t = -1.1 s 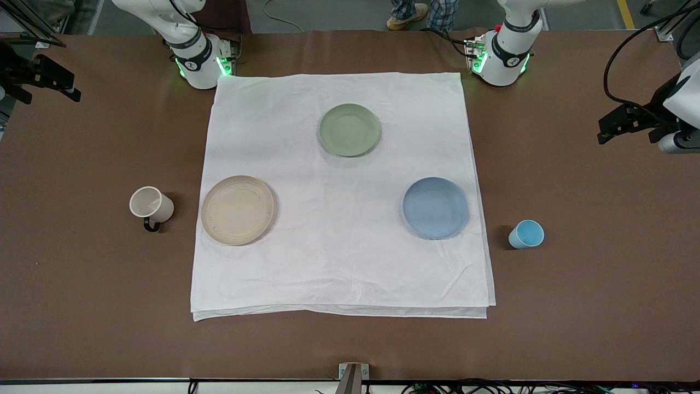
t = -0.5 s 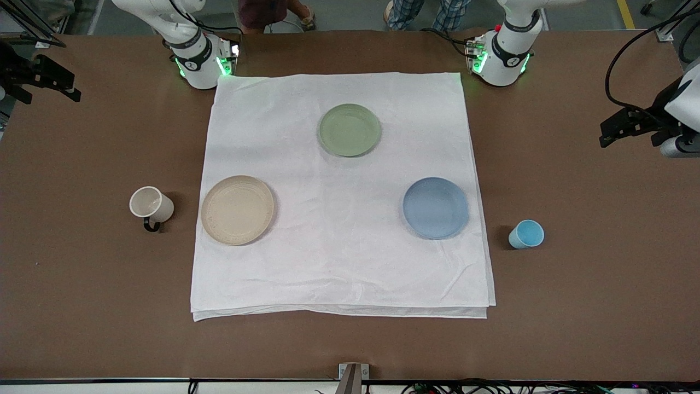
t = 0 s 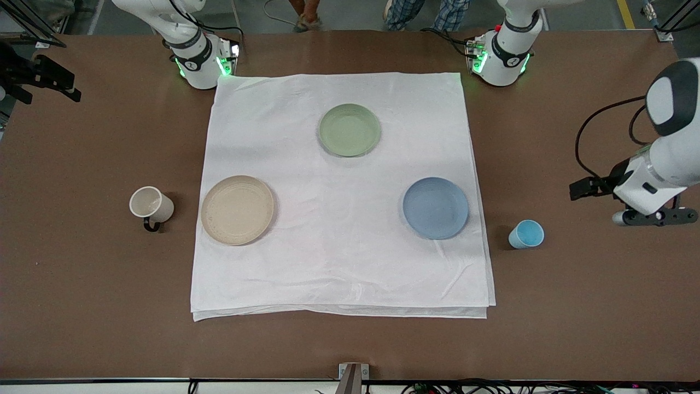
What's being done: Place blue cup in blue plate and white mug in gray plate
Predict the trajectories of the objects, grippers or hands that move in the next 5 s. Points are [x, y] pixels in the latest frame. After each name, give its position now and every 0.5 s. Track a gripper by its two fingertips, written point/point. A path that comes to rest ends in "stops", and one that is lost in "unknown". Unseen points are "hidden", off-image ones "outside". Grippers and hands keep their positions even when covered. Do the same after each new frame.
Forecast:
blue cup: [526, 234] [526, 234] [511, 224] [492, 210] [467, 199] [445, 197] [445, 201] stops
white mug with black handle: [151, 206] [151, 206] [151, 206] [151, 206] [151, 206] [155, 204] [165, 200] [175, 196] [189, 195] [206, 196] [223, 197]
robot's left gripper: [573, 197]/[612, 195] [541, 232]/[572, 231] [531, 236]/[545, 236] [524, 231]/[525, 231] [469, 194]/[470, 194] [449, 199]/[456, 198] [462, 219]/[491, 212] [542, 209]/[579, 199] [611, 170]/[656, 166] [628, 142]/[677, 139] [616, 140]/[664, 139]
robot's right gripper: [33, 100]/[78, 97] [28, 115]/[72, 113] [60, 203]/[97, 203] [104, 229]/[137, 229] [128, 229]/[157, 230] [139, 226]/[161, 226] [147, 221]/[156, 221] [154, 217]/[159, 217] [207, 209]/[213, 210] [224, 211]/[229, 212] [214, 216]/[235, 219]

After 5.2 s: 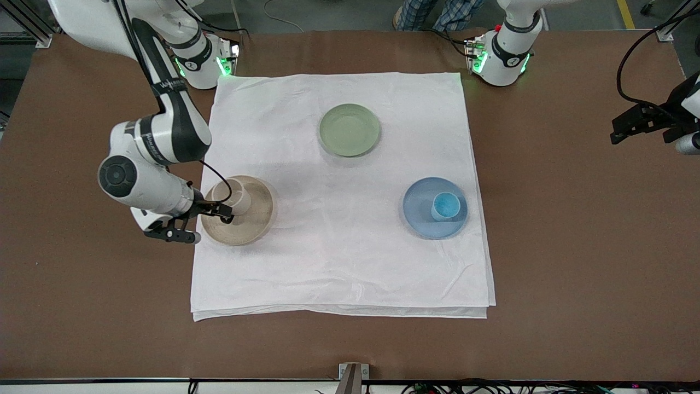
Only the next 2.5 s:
robot's left gripper: [614, 140]/[662, 139] [594, 137]/[642, 139] [588, 134]/[634, 137] [588, 135]/[635, 137] [589, 135]/[636, 137] [594, 135]/[641, 137]
robot's right gripper: [196, 210]/[226, 214] [123, 190]/[159, 190] [49, 173]/[90, 169] [52, 165]/[93, 163] [52, 148]/[94, 147] [33, 111]/[79, 110]

